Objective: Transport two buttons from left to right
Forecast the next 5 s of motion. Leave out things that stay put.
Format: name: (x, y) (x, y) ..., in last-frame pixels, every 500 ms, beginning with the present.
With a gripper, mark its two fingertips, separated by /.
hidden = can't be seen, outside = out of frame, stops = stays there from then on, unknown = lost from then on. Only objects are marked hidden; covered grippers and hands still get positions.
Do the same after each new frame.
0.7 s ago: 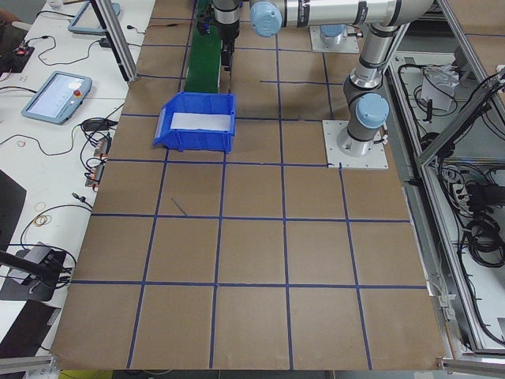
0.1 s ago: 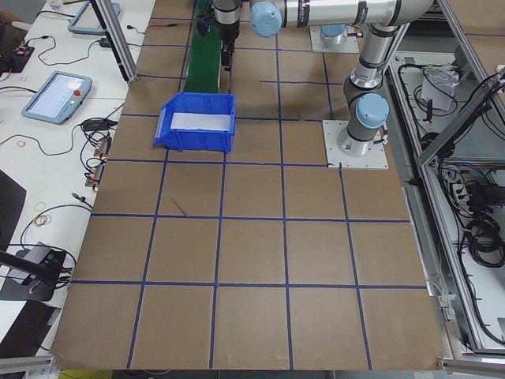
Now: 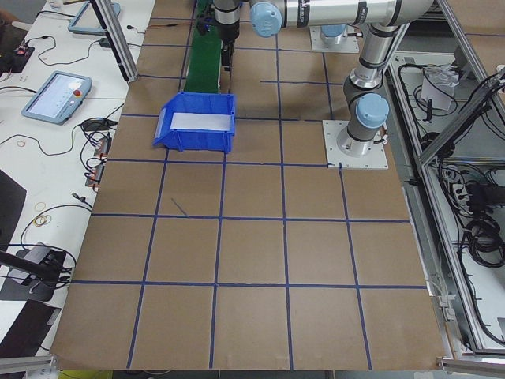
robot's right gripper: outside (220, 2)/outside (220, 2)/outside (219, 2)/outside (217, 2)/(202, 0) (218, 1)/(202, 1) (217, 5)/(201, 5) (217, 6)/(201, 7) (216, 8)/(200, 8) (215, 8)/(202, 9) (213, 6)/(205, 6)

